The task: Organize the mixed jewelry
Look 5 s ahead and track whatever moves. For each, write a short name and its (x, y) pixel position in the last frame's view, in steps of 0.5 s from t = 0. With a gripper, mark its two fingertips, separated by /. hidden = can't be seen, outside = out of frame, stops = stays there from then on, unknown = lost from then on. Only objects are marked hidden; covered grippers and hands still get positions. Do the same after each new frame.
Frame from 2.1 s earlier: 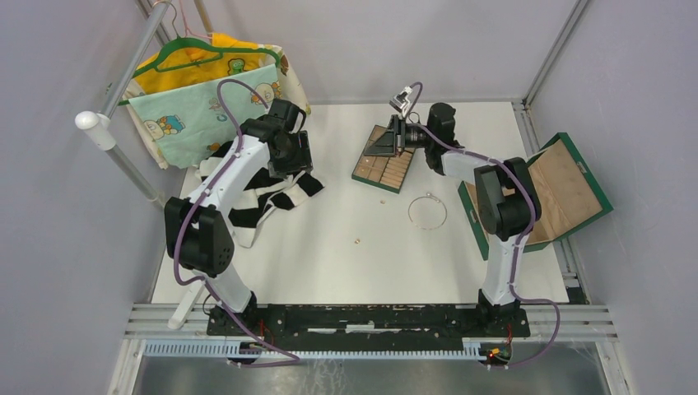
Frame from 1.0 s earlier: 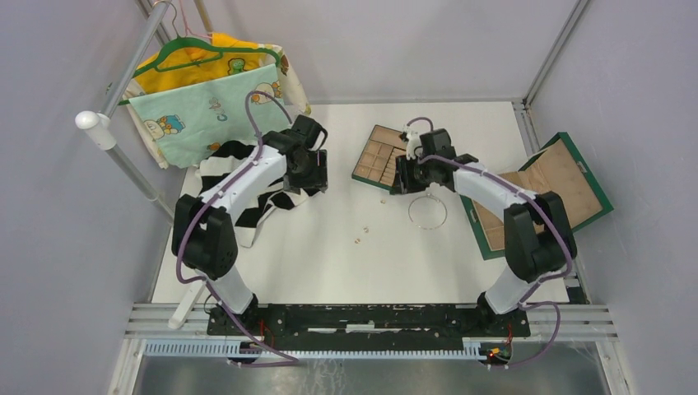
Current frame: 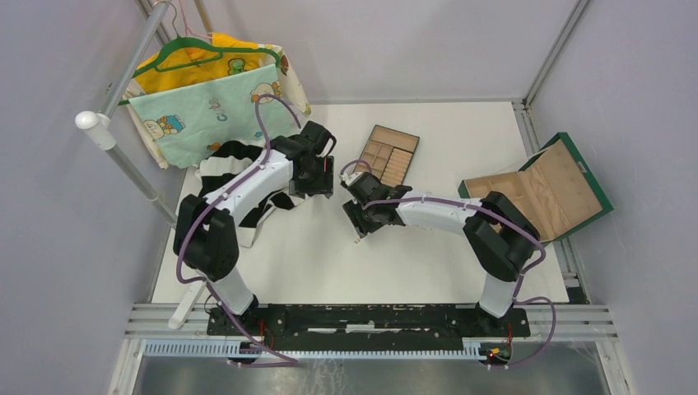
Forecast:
small gold earring: hidden hidden hidden hidden hidden (370, 199) (365, 187) (364, 161) (372, 150) stops
robot's right gripper: (359, 231)/(371, 224) (366, 229)/(374, 224) (369, 228)/(374, 226) (372, 225)/(373, 225) (382, 215)/(382, 215) (371, 199)/(371, 199) (365, 186)/(365, 186) (366, 160)/(366, 160) (375, 146)/(375, 146) (384, 161)/(388, 161) (378, 204)/(388, 200)

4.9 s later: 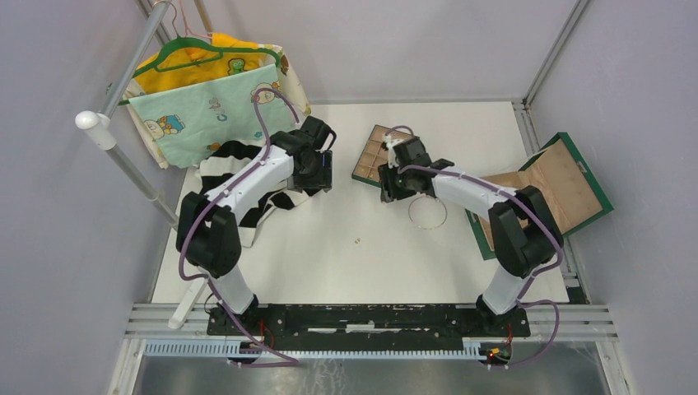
small gold earring: (382, 202) hidden hidden hidden hidden (368, 217) (371, 219) hidden hidden hidden hidden
robot's left gripper: (303, 190)/(325, 190) (303, 190)/(326, 190) (303, 190)/(326, 190) (303, 190)/(326, 189) (311, 191)/(334, 191) (321, 197)/(342, 194) (336, 208)/(358, 213) (355, 223)/(373, 231) (364, 218)/(374, 221) (366, 218)/(369, 218) (366, 217)/(368, 217)
robot's right gripper: (383, 198)/(393, 195) (380, 205)/(390, 202) (381, 203)/(384, 202) (381, 199)/(383, 199) (382, 200)/(382, 200) (384, 197)/(384, 197) (407, 194)/(411, 194) (429, 197)/(434, 196) (432, 199)/(438, 198) stops

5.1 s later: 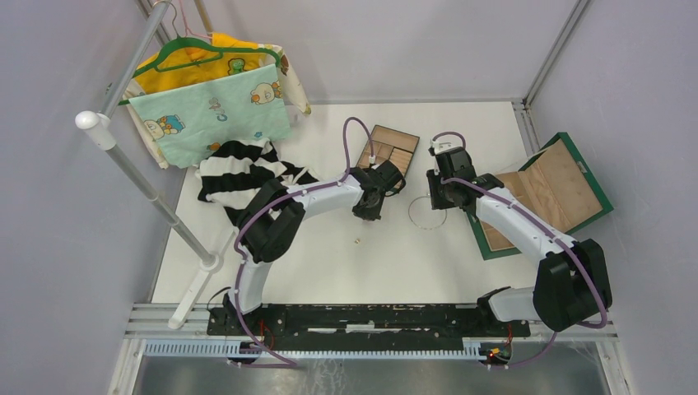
robot's left gripper: (366, 217)/(367, 217) (362, 209)/(362, 209) (358, 200)/(358, 200) (331, 212)/(338, 214) (334, 215)/(341, 217) (337, 221)/(343, 223) (338, 224)/(343, 225) stops

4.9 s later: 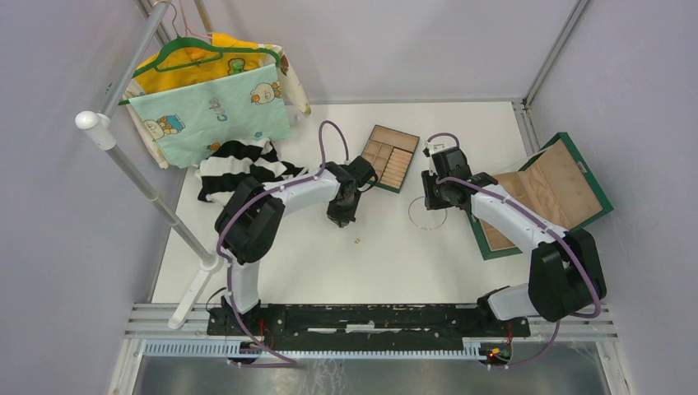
small gold earring: (341, 226) (348, 221) (353, 205) (357, 203) (365, 186) (365, 179) (365, 167) stops
robot's left gripper: (342, 225)/(342, 225) (350, 220)/(350, 220) (354, 203)/(354, 203) (357, 201)/(357, 201) (366, 184)/(366, 184) (369, 176)/(369, 176) (365, 160)/(365, 160) (365, 168)/(365, 168) (360, 169)/(364, 168) (354, 166)/(363, 165) (346, 211)/(359, 214)
robot's right gripper: (426, 203)/(432, 202) (426, 203)/(432, 202) (432, 208)/(438, 207) (434, 209)/(439, 208) (434, 209)/(440, 208) (435, 209)/(440, 209) (433, 207)/(439, 207) (436, 203)/(442, 203) (434, 188)/(439, 188) (434, 189)/(440, 188) (431, 199)/(438, 198)

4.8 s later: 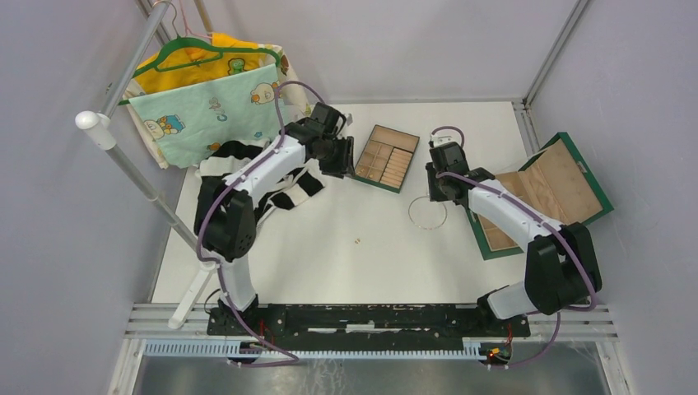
robot's left gripper: (345, 177)/(355, 177) (342, 238)/(356, 244) (350, 243)/(360, 248) (353, 239)/(357, 241) (355, 238)/(359, 240) (359, 237)/(359, 237) (362, 227)/(362, 227) (363, 194)/(363, 194) (364, 177)/(364, 177) (377, 170)/(377, 170) (372, 171)/(376, 172)
robot's right gripper: (434, 193)/(440, 192) (427, 201)/(433, 200) (427, 206)/(434, 205) (428, 206)/(435, 205) stops

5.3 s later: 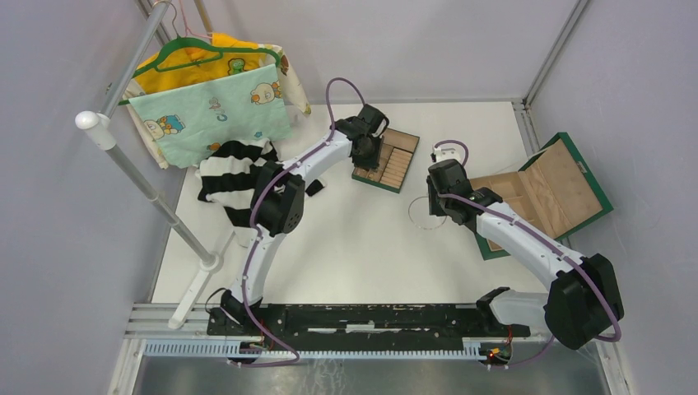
green jewelry box: (534, 196) (534, 196) (534, 196) (534, 196) (534, 196) (524, 181) (488, 133) (459, 141) (457, 145) stops
thin silver bangle: (428, 212) (428, 212) (428, 212) (428, 212) (428, 212) (428, 212) (428, 212) (428, 219) (428, 222) (428, 226) (407, 228)
robot's left gripper: (370, 169)/(377, 170) (360, 157)/(367, 158) (348, 180)/(355, 181) (347, 178)/(354, 179) (347, 177)/(354, 179) (343, 178)/(350, 179) (342, 180)/(349, 181) (342, 181)/(349, 182) (340, 186)/(347, 187) (338, 181)/(346, 182) (331, 187)/(339, 188)
robot's right gripper: (433, 204)/(440, 204) (446, 196)/(458, 195) (442, 194)/(458, 194) (448, 191)/(464, 191) (461, 166)/(479, 176) (465, 178)/(472, 183) (442, 170)/(442, 170) (420, 185)/(420, 185) (408, 185)/(431, 184) (431, 239)/(447, 237) (409, 241)/(422, 238)

